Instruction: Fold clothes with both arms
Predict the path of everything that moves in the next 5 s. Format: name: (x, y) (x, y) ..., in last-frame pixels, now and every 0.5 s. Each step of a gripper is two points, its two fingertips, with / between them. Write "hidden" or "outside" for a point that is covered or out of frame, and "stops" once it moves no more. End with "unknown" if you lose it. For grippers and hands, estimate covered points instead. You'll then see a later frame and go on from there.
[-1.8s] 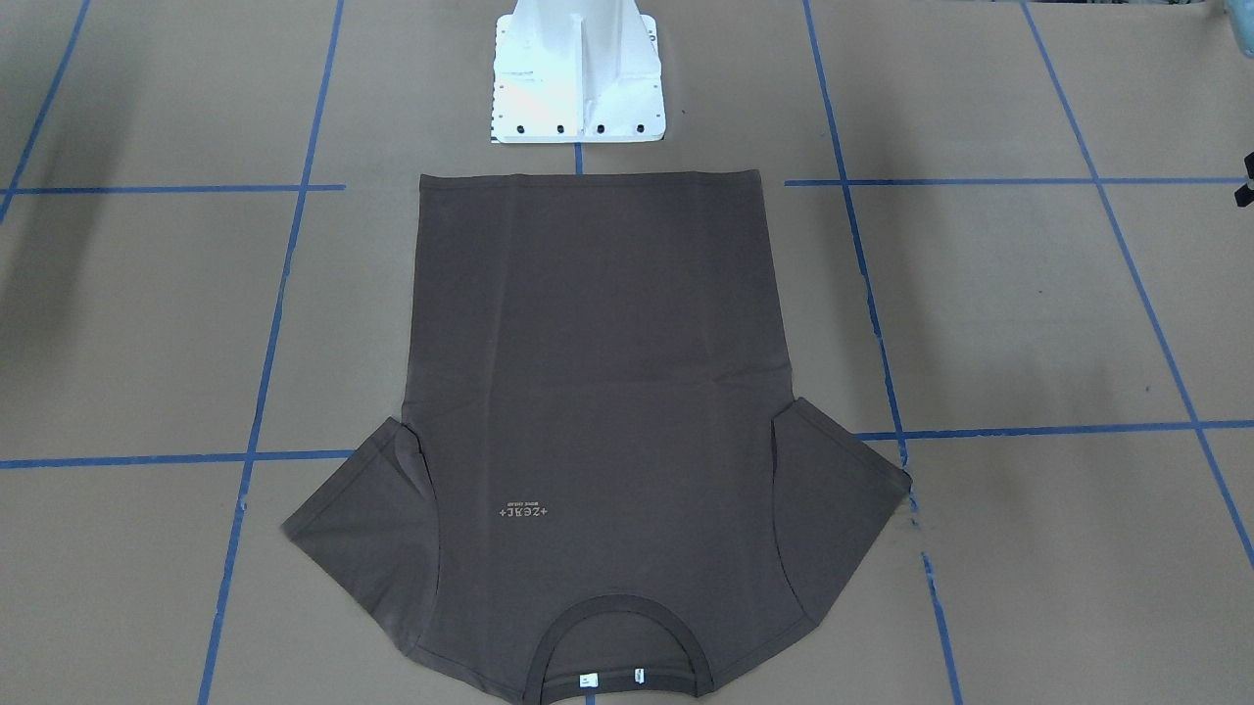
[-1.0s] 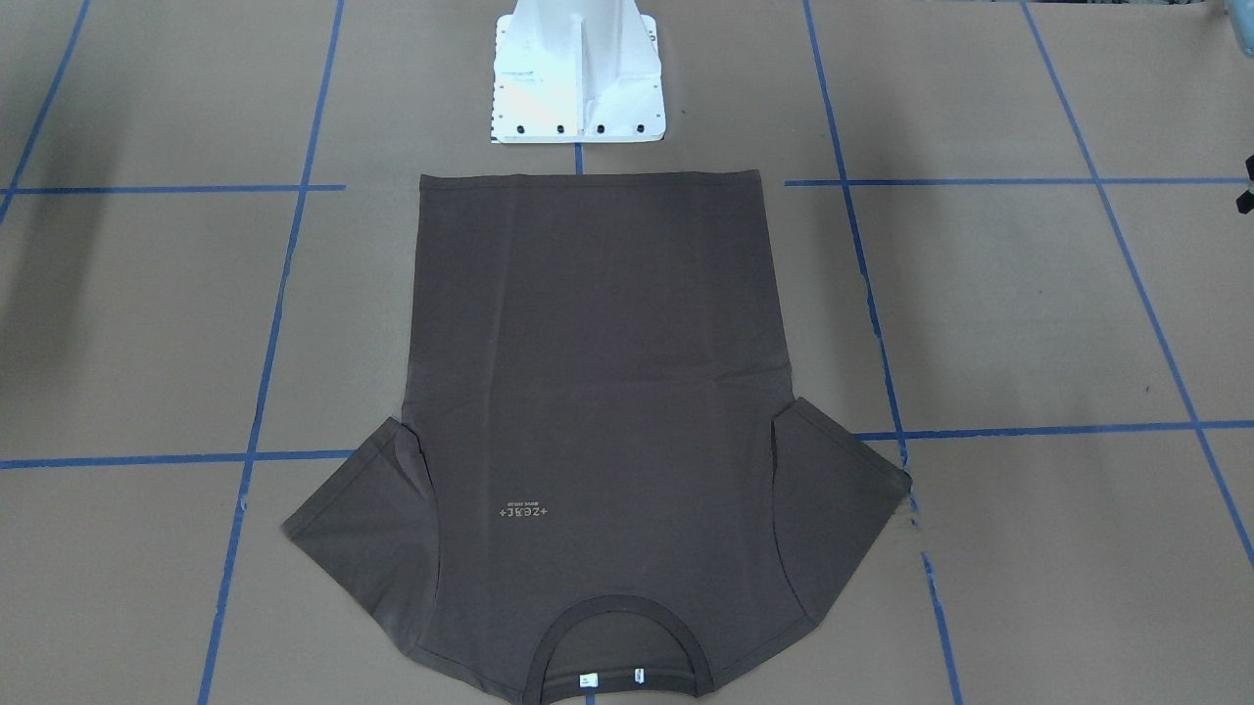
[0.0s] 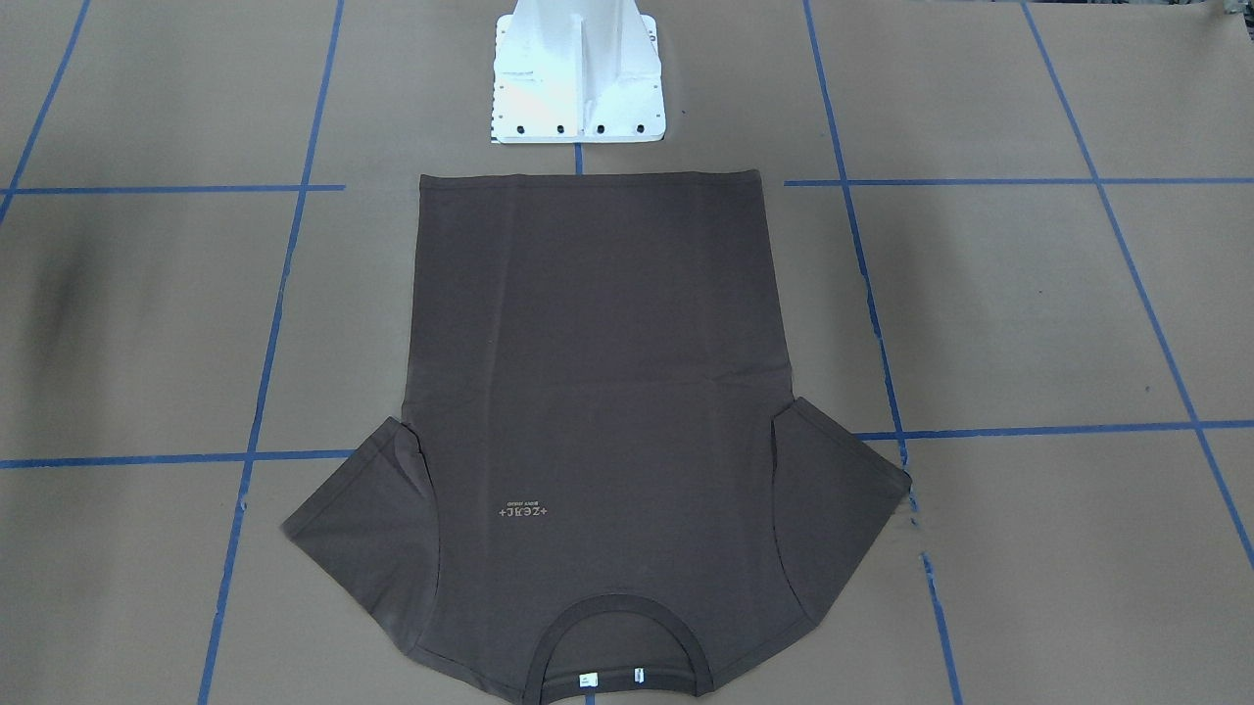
robot's right gripper: outside (186, 490)/(110, 498) (312, 517)/(251, 519) (322, 518)/(269, 519) (317, 523)/(271, 523) (315, 527)/(272, 526) (318, 531)/(278, 530) (312, 534)/(289, 533) (337, 537)/(336, 537) (424, 518)/(423, 518) (463, 517)/(462, 517)

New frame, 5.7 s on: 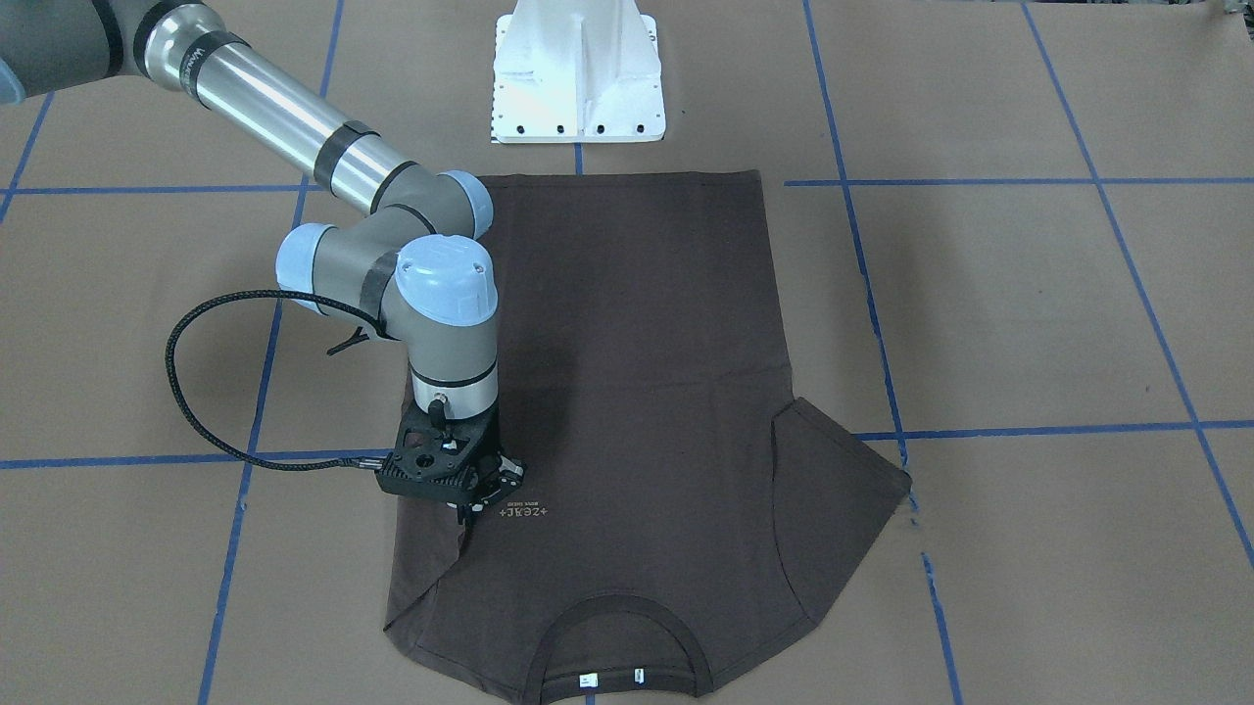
robot's left gripper: outside outside outside (1196, 395)/(1115, 354) (1023, 435)/(977, 423) (943, 479)/(906, 478) (933, 499)/(898, 501) (915, 497)/(880, 498) (914, 495)/(879, 496) (912, 495)/(880, 495) (897, 495)/(896, 495)
robot's right gripper: (470, 521)/(469, 520) (479, 525)/(475, 524) (447, 545)/(386, 543) (275, 533)/(180, 547) (39, 509)/outside outside stops

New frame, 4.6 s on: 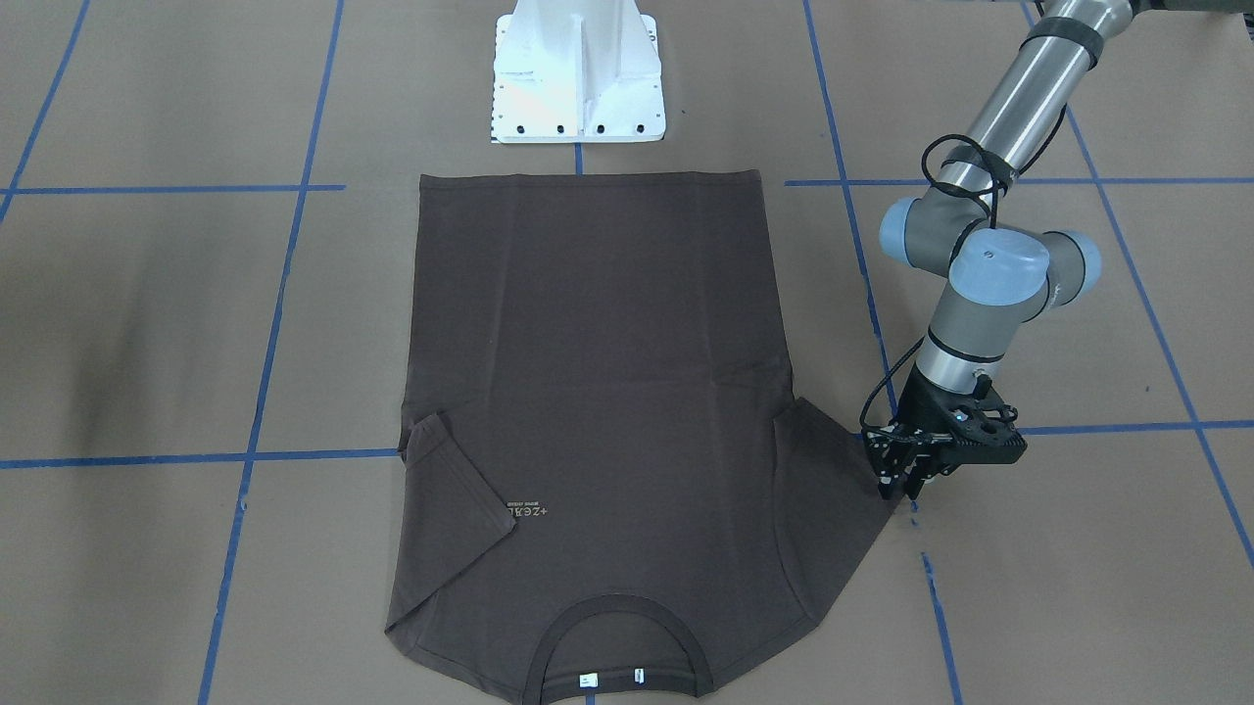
robot's left gripper: (910, 495)/(880, 495) (896, 495)/(895, 495) (871, 491)/(870, 491) (764, 476)/(763, 476) (738, 486)/(737, 486) (739, 481)/(720, 482) (771, 428)/(697, 421) (752, 328)/(684, 314) (760, 225)/(701, 214) (742, 180)/(713, 179) (760, 180)/(731, 180)
robot's right gripper: outside outside outside outside outside outside (115, 420)/(26, 433) (295, 260)/(224, 261) (387, 176)/(330, 172) (406, 154)/(352, 151) (408, 151)/(353, 148)

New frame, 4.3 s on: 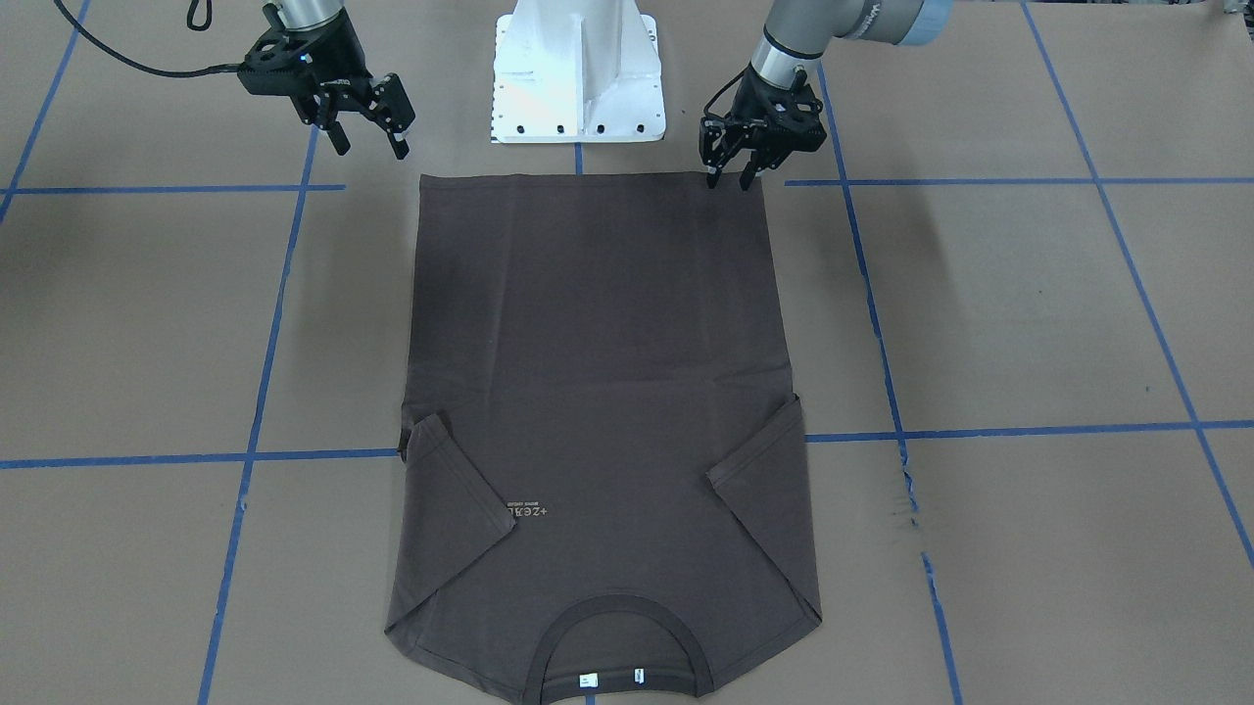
robot's left gripper: (744, 189)/(707, 186) (755, 179)/(727, 179) (762, 181)/(734, 182) (761, 182)/(737, 183) (749, 183)/(748, 183) stops
robot's right gripper: (403, 158)/(349, 155) (408, 151)/(353, 148) (408, 150)/(353, 148) (408, 150)/(353, 148) (409, 149)/(355, 146) (410, 154)/(377, 151) (422, 172)/(389, 169) (438, 182)/(407, 178) (436, 184)/(409, 181) (431, 186)/(414, 184) (432, 184)/(419, 183)

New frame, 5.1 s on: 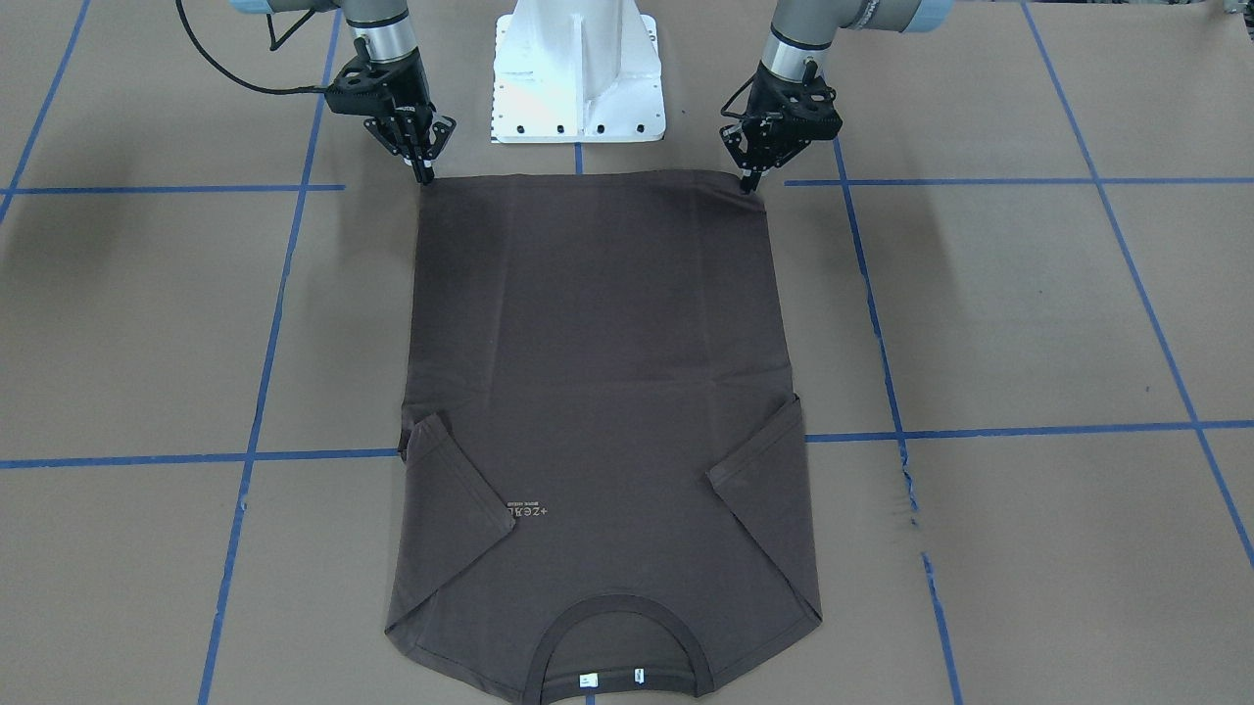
dark brown T-shirt: (600, 437) (599, 420) (598, 396) (596, 273) (598, 312) (600, 361) (603, 388) stops
robot's left gripper: (747, 191)/(746, 191) (746, 190)/(745, 190) (748, 111)/(747, 111) (765, 10)/(764, 10) (750, 112)/(749, 112) (810, 249)/(809, 249) (819, 359)/(818, 359) (808, 416)/(807, 416) (807, 446)/(806, 446) (807, 447)/(806, 447) (826, 447)/(790, 441)
robot's right gripper: (433, 184)/(423, 183) (434, 183)/(433, 183) (420, 117)/(418, 117) (387, 27)/(386, 27) (378, 88)/(377, 88) (377, 202)/(375, 202) (392, 305)/(390, 305) (407, 397)/(406, 396) (400, 441)/(399, 441) (392, 450)/(391, 449) (402, 455)/(373, 446)

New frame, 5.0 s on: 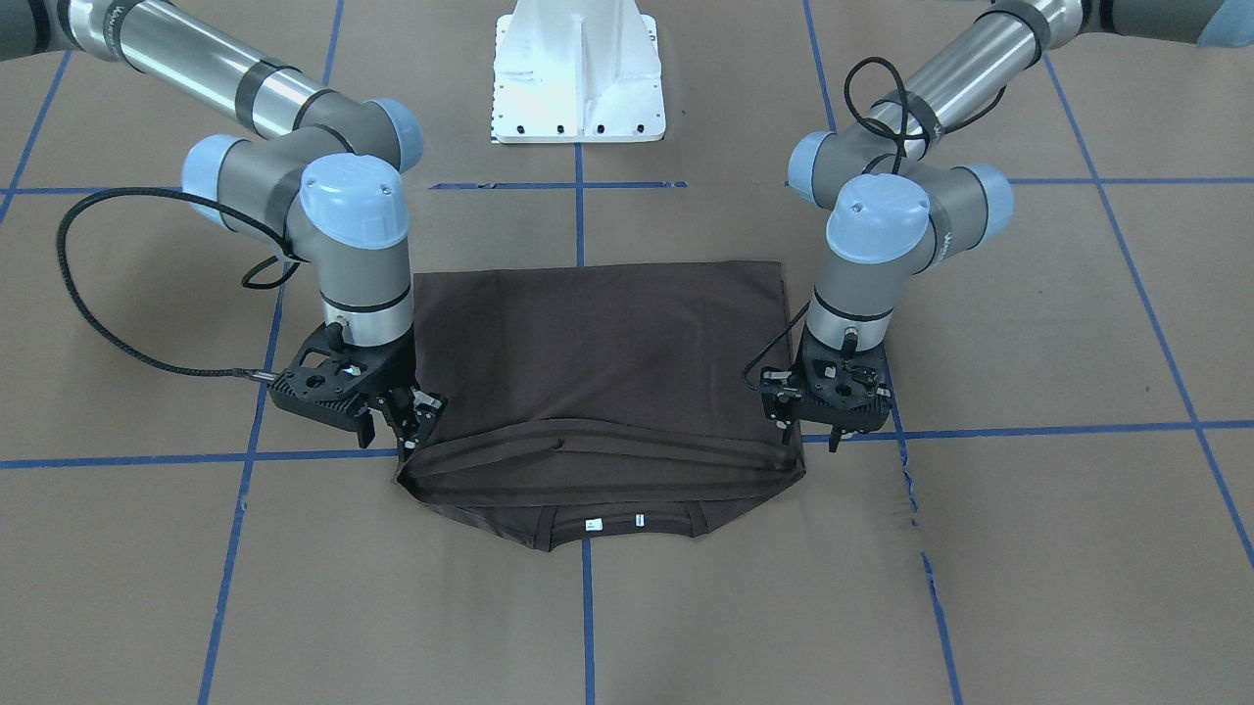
dark brown T-shirt: (602, 398) (602, 398) (602, 398) (602, 398) (604, 398) (621, 403) (648, 427) (685, 475) (712, 504) (719, 507) (725, 508)
robot's left gripper: (825, 447)/(790, 441) (871, 367)/(802, 351) (828, 298)/(791, 290) (780, 276)/(752, 272) (771, 273)/(749, 270) (773, 276)/(772, 275) (865, 377)/(864, 377) (900, 553)/(898, 553) (921, 617)/(919, 617) (964, 610)/(941, 607) (992, 594)/(909, 578)
robot's right gripper: (402, 455)/(374, 446) (404, 438)/(328, 421) (400, 437)/(324, 420) (398, 437)/(322, 420) (397, 437)/(321, 420) (397, 437)/(321, 420) (397, 437)/(321, 420) (399, 436)/(323, 419) (413, 427)/(337, 411) (442, 416)/(369, 401) (514, 459)/(449, 440)

